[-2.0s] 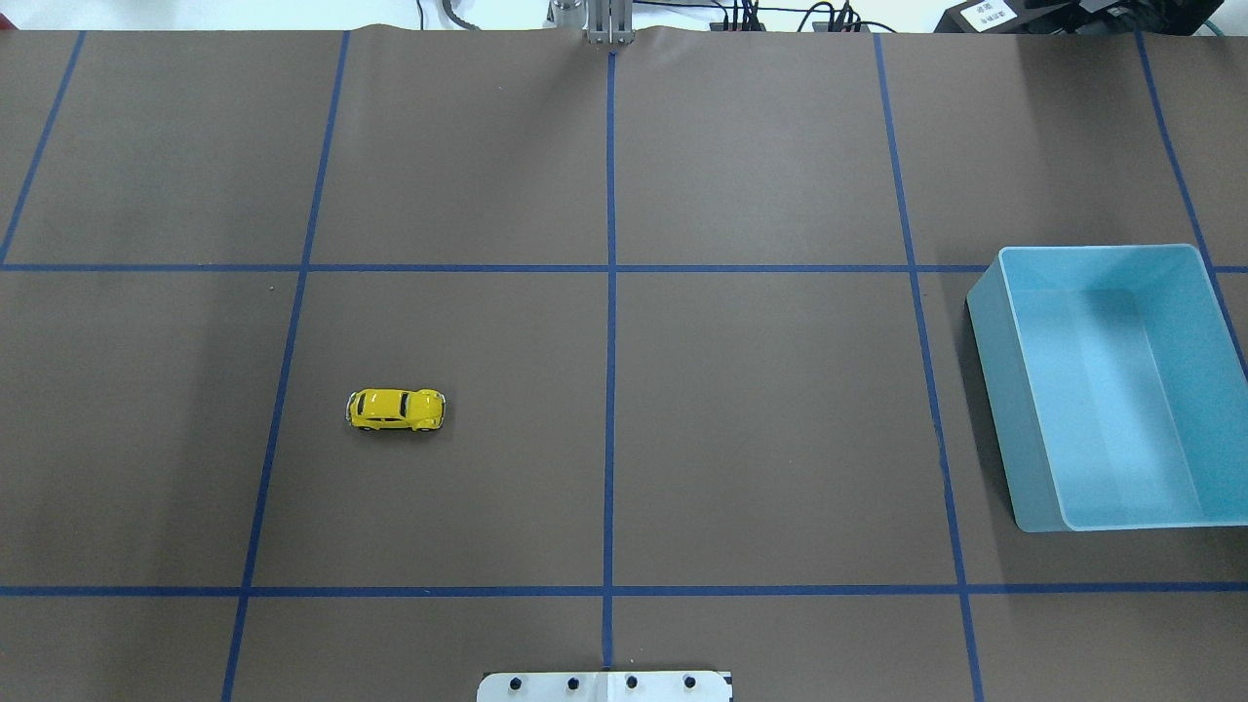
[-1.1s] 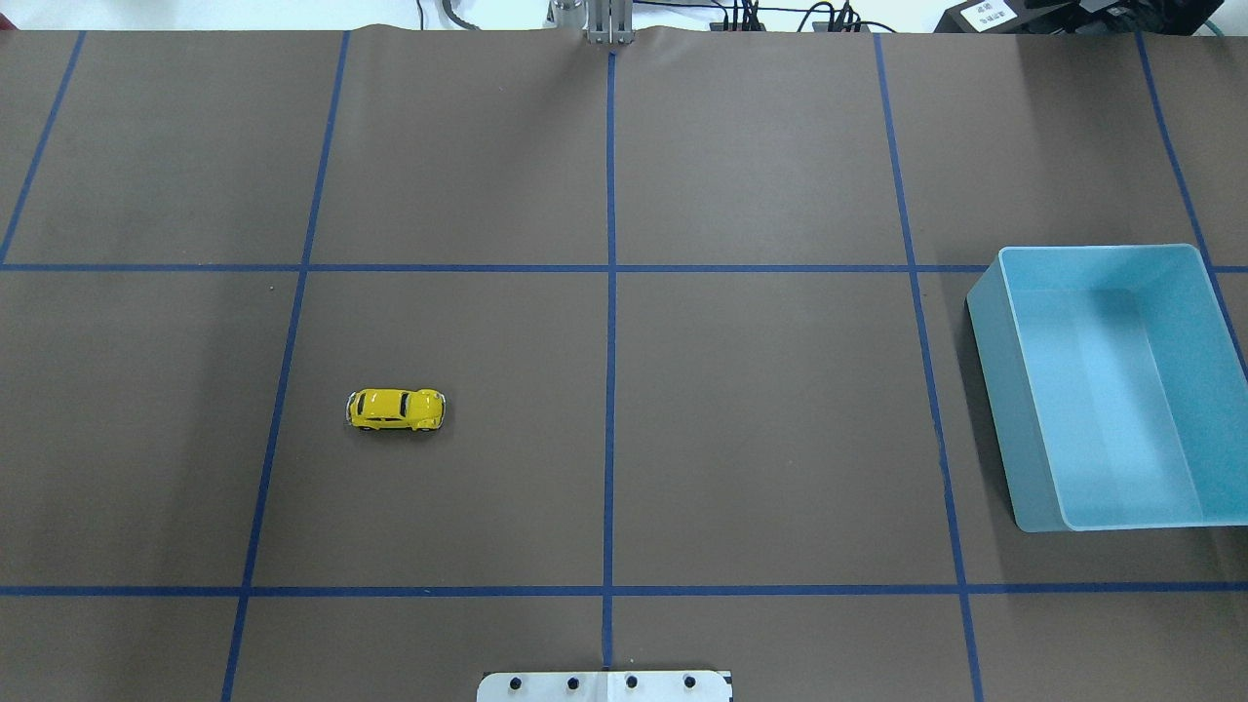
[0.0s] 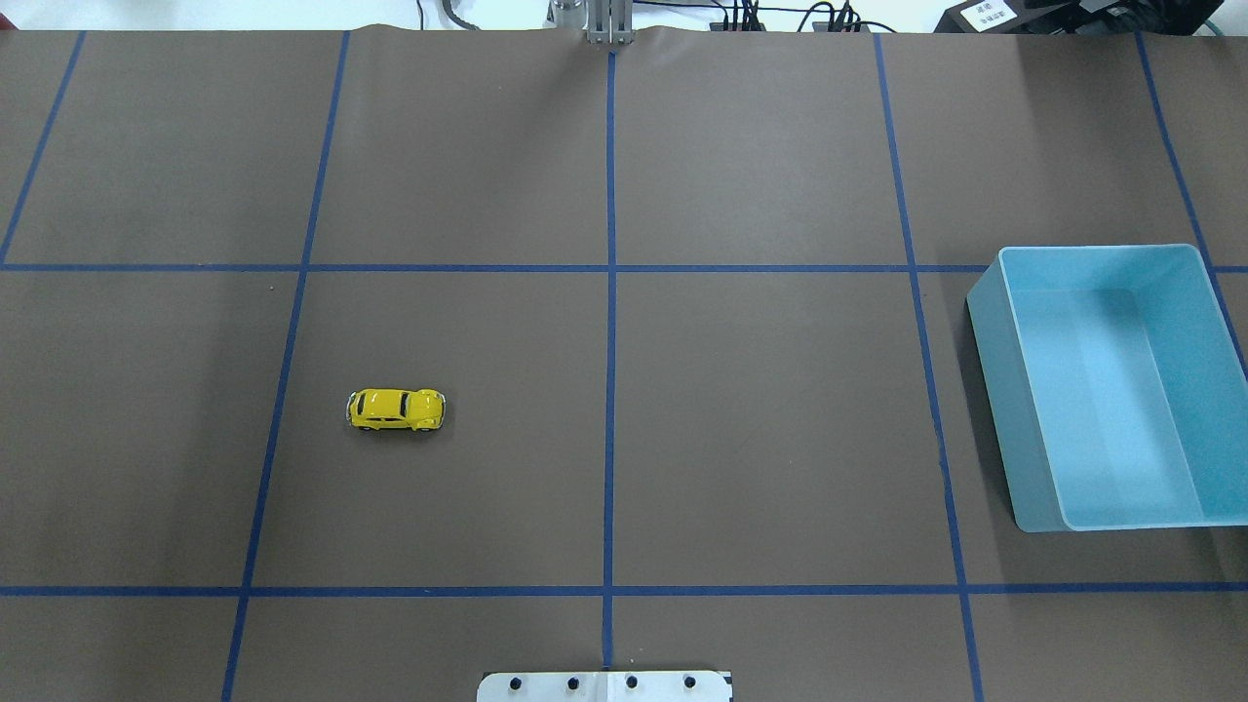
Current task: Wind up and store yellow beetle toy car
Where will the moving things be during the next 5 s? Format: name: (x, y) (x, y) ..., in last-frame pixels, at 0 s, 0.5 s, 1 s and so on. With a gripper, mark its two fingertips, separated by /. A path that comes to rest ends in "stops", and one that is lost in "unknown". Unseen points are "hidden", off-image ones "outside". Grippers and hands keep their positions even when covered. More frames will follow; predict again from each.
robot's left gripper: outside outside outside outside (128, 238)/(196, 291) (255, 266)/(305, 336) (322, 307)/(358, 384) (380, 337)/(396, 418) (423, 353)/(426, 433) (429, 366)/(427, 442) (423, 379)/(421, 452)

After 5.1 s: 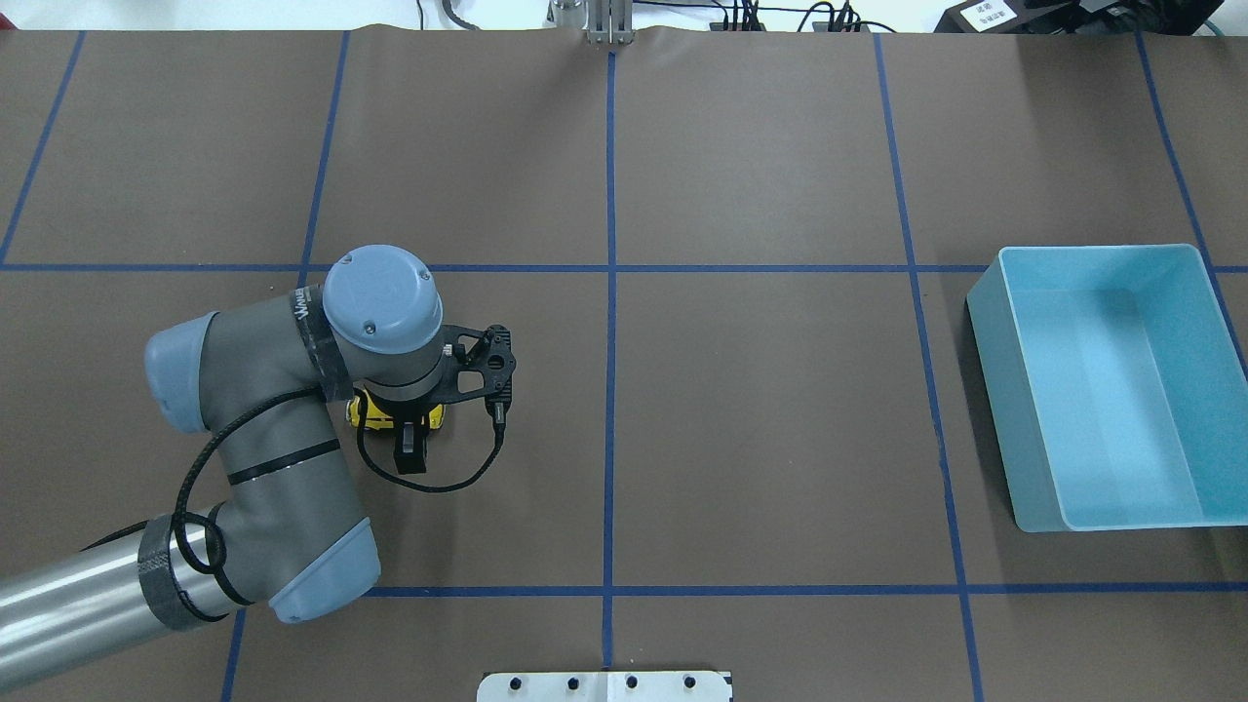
yellow beetle toy car: (396, 409) (396, 409) (396, 409) (396, 409) (395, 406) (394, 400) (396, 390) (392, 389) (386, 390) (381, 392) (362, 394)
robot's left gripper: (420, 379)/(418, 451) (409, 370)/(408, 441) (410, 371)/(409, 440) (412, 375)/(411, 437) (412, 386)/(412, 429) (413, 381)/(410, 418) (412, 367)/(410, 406) (417, 366)/(418, 404) (412, 368)/(414, 406) (400, 373)/(401, 411) (375, 377)/(376, 414)

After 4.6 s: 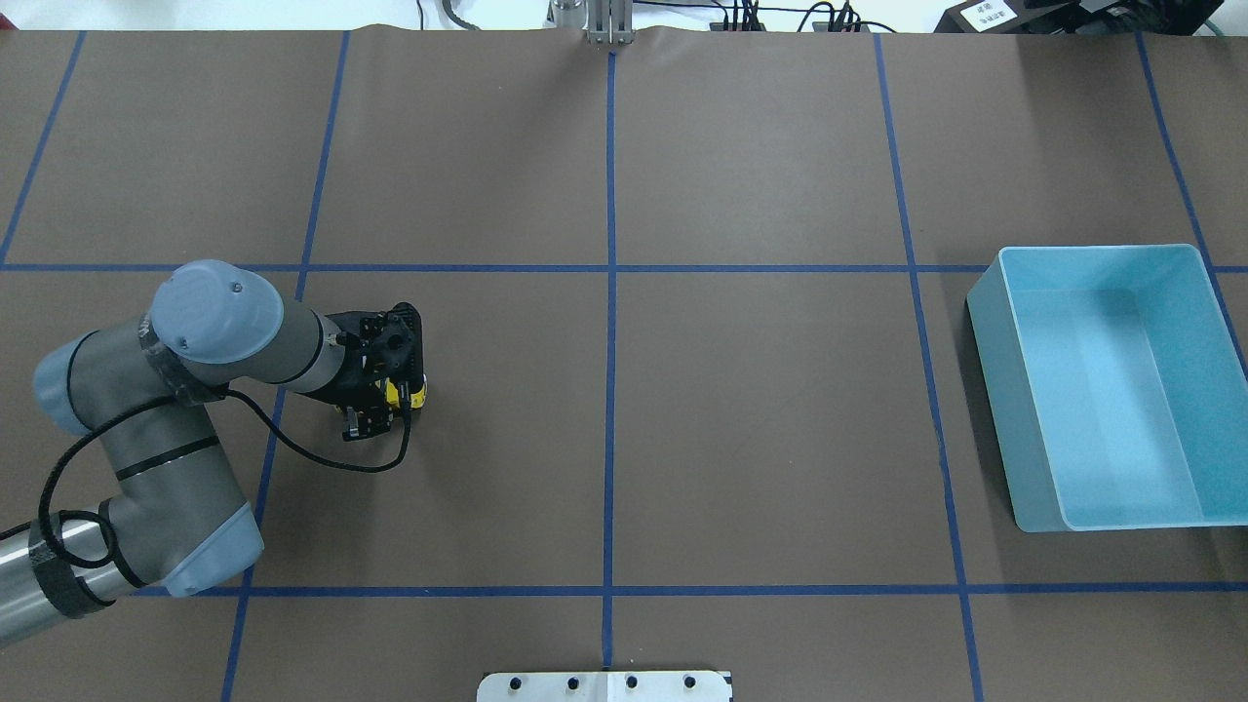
yellow beetle toy car: (380, 392) (359, 394) (338, 396) (323, 400) (307, 403) (305, 409) (350, 406) (395, 403) (573, 397) (829, 388) (926, 384)
robot's left gripper: (397, 374)/(398, 411) (371, 377)/(372, 415) (353, 381)/(354, 418) (340, 383)/(340, 420) (324, 385)/(324, 422) (313, 391)/(312, 429) (307, 393)/(306, 430) (297, 381)/(296, 438) (289, 371)/(288, 439) (275, 356)/(273, 424) (185, 307)/(191, 373)

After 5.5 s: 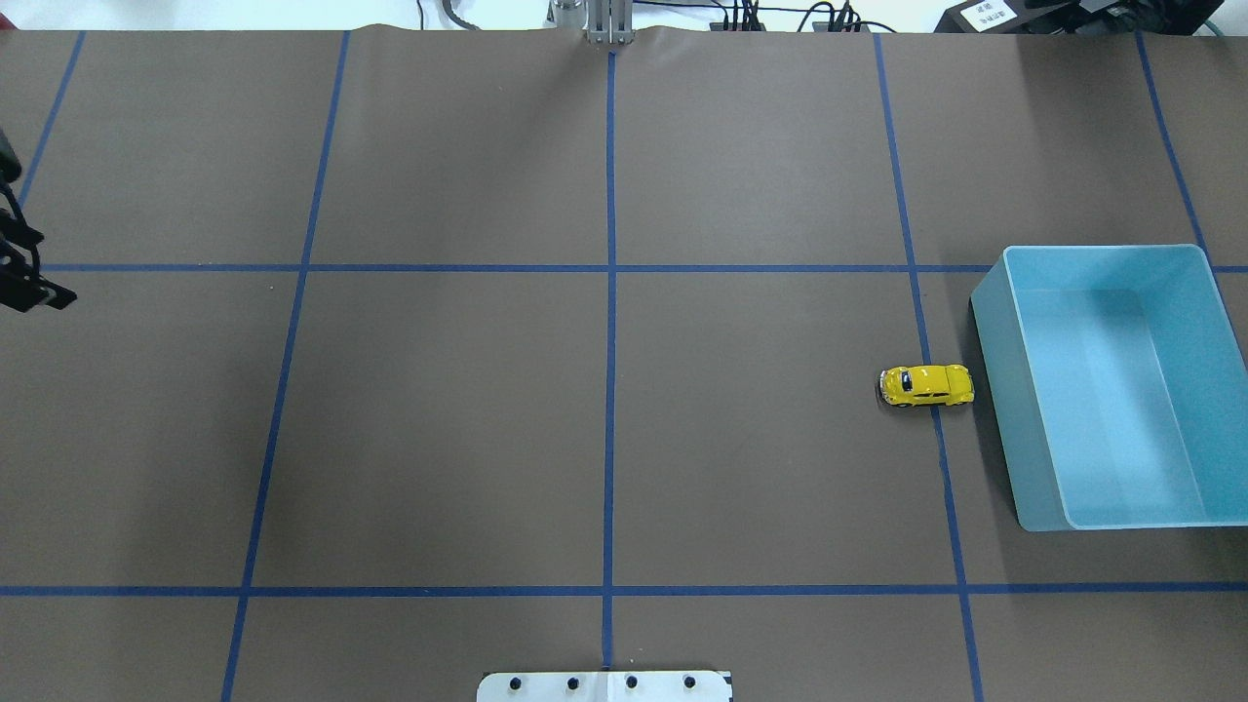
robot's left gripper: (37, 247)/(68, 302) outside outside outside outside outside outside stops
robot's right gripper: outside (1246, 196)/outside (1140, 173)/(1181, 115) (1021, 205)/(1045, 141) (973, 276)/(966, 210) (943, 288)/(928, 218) (932, 346)/(911, 278) (939, 370)/(916, 302) (941, 392)/(917, 326) (948, 407)/(923, 342) (946, 411)/(923, 352)

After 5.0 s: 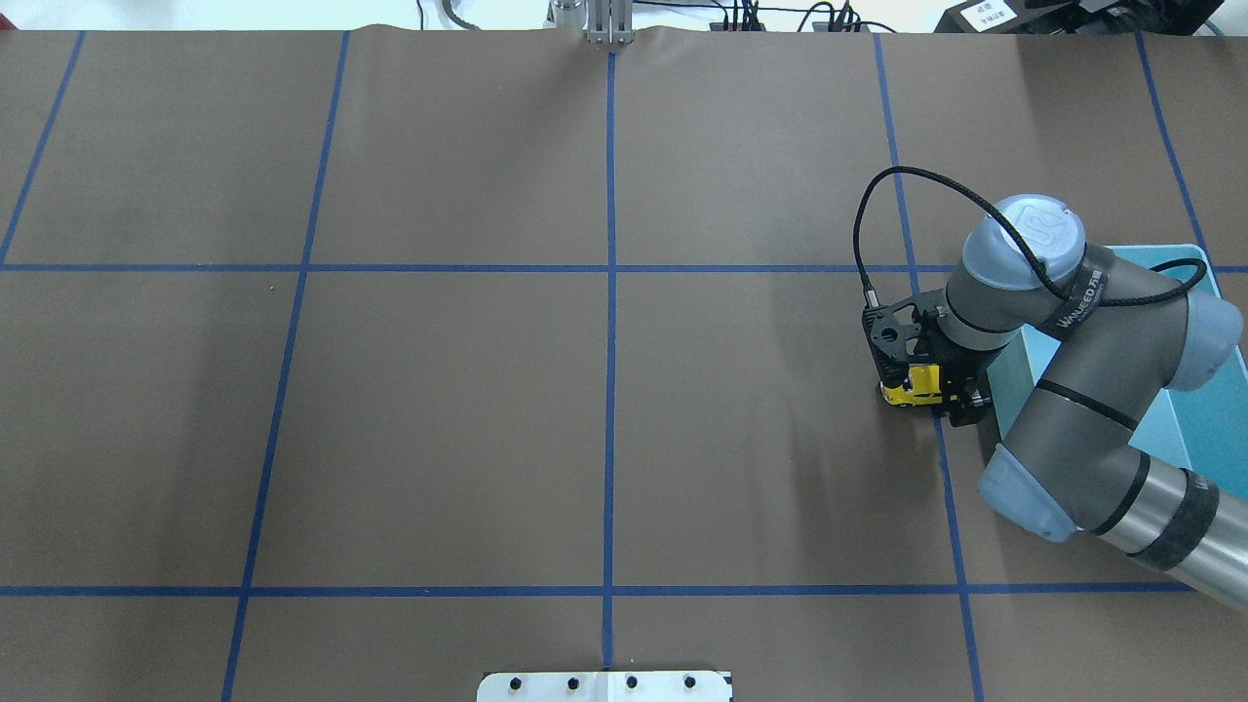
yellow beetle toy car: (926, 384) (926, 386) (965, 363) (1009, 341) (1117, 382) (1143, 402) (1141, 404) (1118, 404) (1106, 404) stops
robot's right gripper: (946, 411)/(923, 351) (937, 404)/(922, 364) (929, 379)/(918, 345) (1020, 358)/(1006, 321) (1142, 400)/(1125, 363) (1158, 419)/(1144, 384) (1154, 418)/(1139, 383) (1159, 428)/(1134, 367) (1212, 399)/(1190, 322) outside outside

